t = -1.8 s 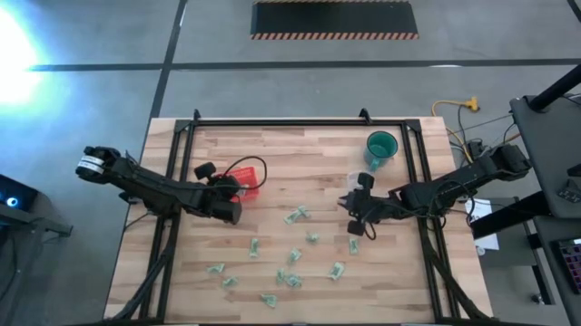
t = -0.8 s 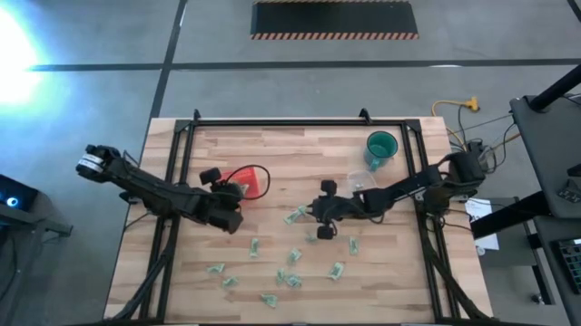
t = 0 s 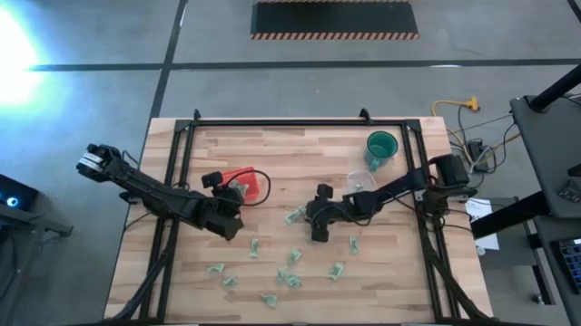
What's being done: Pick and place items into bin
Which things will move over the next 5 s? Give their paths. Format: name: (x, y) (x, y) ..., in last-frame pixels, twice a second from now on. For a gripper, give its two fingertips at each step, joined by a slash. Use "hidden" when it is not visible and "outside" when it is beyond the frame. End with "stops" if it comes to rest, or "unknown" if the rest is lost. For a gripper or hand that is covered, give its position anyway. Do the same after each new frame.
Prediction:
green wrapped candy: (303, 211) (303, 211) (303, 211) (303, 209) (319, 194) hidden hidden hidden hidden hidden (360, 190)
robot's left gripper: (238, 189)/(241, 196) (238, 189)/(241, 197) (238, 189)/(241, 196) (238, 189)/(241, 196) (239, 190)/(242, 197) (240, 190)/(244, 198) (240, 190)/(244, 198) (251, 194)/(253, 201) (273, 206)/(275, 215) (291, 206)/(292, 214) (297, 207)/(298, 215)
robot's right gripper: (305, 218)/(306, 208) (306, 219)/(307, 209) (307, 215)/(307, 209) (309, 211)/(309, 211) (322, 196)/(322, 196) (354, 190)/(354, 190) (362, 192)/(362, 192) (366, 192)/(370, 187) (361, 191)/(365, 185) (356, 193)/(359, 188) (356, 193)/(358, 189)

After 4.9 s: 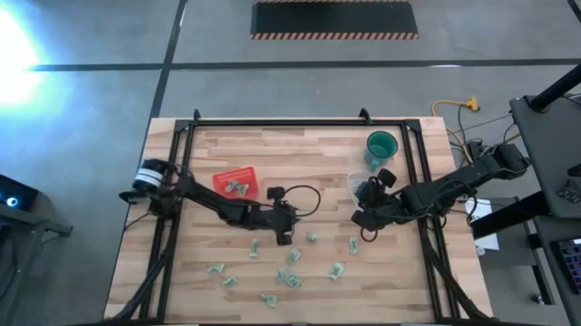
green wrapped candy: hidden (292, 217) (292, 217) (292, 217) (292, 217) (292, 218) hidden hidden hidden hidden (238, 186)
robot's left gripper: (297, 208)/(298, 216) (296, 208)/(298, 218) (292, 203)/(296, 216) (292, 208)/(295, 221) (289, 209)/(291, 222) (288, 211)/(290, 221) (289, 215)/(289, 217) (292, 215)/(292, 215) (279, 202)/(279, 202) (246, 187)/(246, 187) (233, 184)/(233, 184)

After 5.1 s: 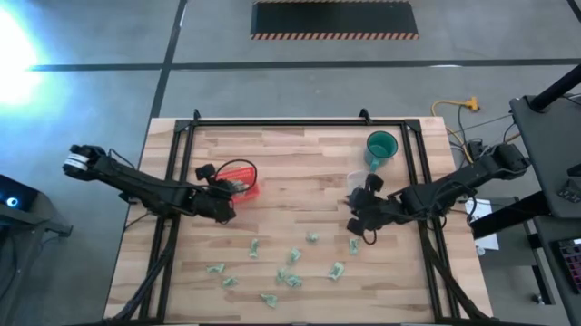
robot's left gripper: (233, 184)/(233, 185) (232, 181)/(234, 185) (232, 181)/(234, 186) (232, 181)/(234, 186) (232, 181)/(234, 186) (232, 181)/(234, 186) (232, 181)/(234, 186) (232, 181)/(235, 186) (236, 181)/(238, 186) (242, 188)/(243, 193) (250, 215)/(250, 220)
robot's right gripper: (344, 201)/(346, 198) (329, 220)/(329, 217) (315, 235)/(314, 230) (313, 242)/(311, 232) (310, 240)/(309, 232) (310, 236)/(310, 235) (318, 225)/(318, 225) (351, 197)/(351, 197) (362, 191)/(362, 191) stops

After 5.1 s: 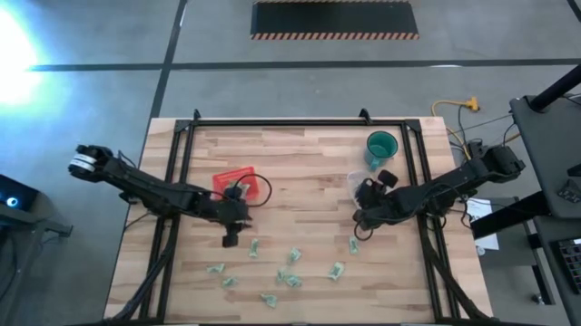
green wrapped candy: (254, 247) (254, 247) (254, 247) (254, 247) (254, 247) (256, 239) (251, 223) (245, 205) (238, 187) stops
robot's left gripper: (251, 220)/(251, 225) (255, 230)/(255, 235) (256, 238)/(255, 243) (257, 241)/(257, 246) (257, 243)/(257, 244) (262, 237)/(262, 237) (258, 201)/(258, 201) (232, 180)/(232, 180) (231, 182)/(231, 182) (229, 179)/(232, 184) (229, 182)/(233, 187)
robot's right gripper: (361, 193)/(364, 188) (354, 202)/(356, 198) (354, 203)/(355, 199) (353, 202)/(355, 199) (353, 202)/(355, 199) (353, 202)/(355, 199) (353, 202)/(354, 199) (353, 202)/(354, 200) (352, 202)/(353, 200) (351, 203)/(352, 200) (345, 224)/(345, 221)

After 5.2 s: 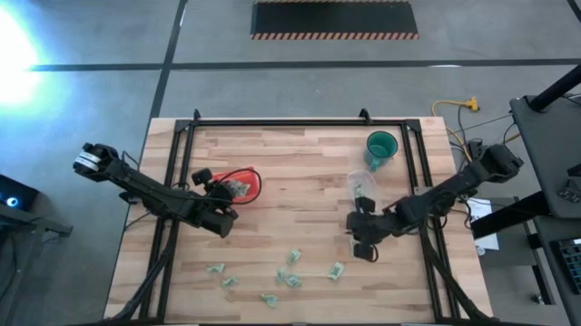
robot's left gripper: (229, 182)/(233, 187) (229, 183)/(233, 188) (230, 183)/(233, 188) (234, 191)/(238, 196) stops
robot's right gripper: (347, 233)/(347, 230) (357, 248)/(358, 245) (361, 242)/(362, 239) (359, 244)/(362, 237) (354, 245)/(358, 236) (351, 245)/(354, 236) (347, 245)/(350, 236) (349, 244)/(350, 241) (346, 245)/(346, 245) (341, 241)/(341, 241) (337, 238)/(337, 238)

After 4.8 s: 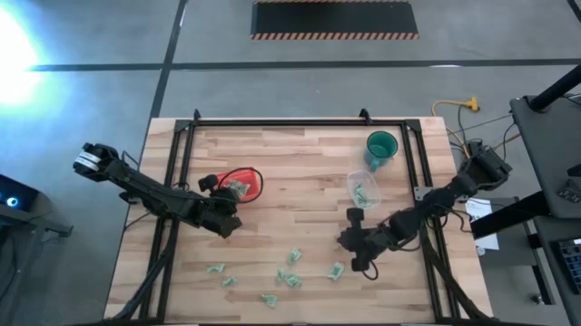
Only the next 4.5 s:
green wrapped candy: hidden hidden (339, 247) (339, 247) (339, 245) (339, 243) hidden (362, 194) stops
robot's right gripper: (338, 240)/(338, 240) (339, 244)/(339, 243) (337, 254)/(336, 244) (335, 251)/(335, 239) (336, 245)/(336, 243) (335, 238)/(335, 238) (354, 206)/(354, 206) (361, 194)/(361, 194) (364, 191)/(364, 191) (367, 191)/(370, 187)

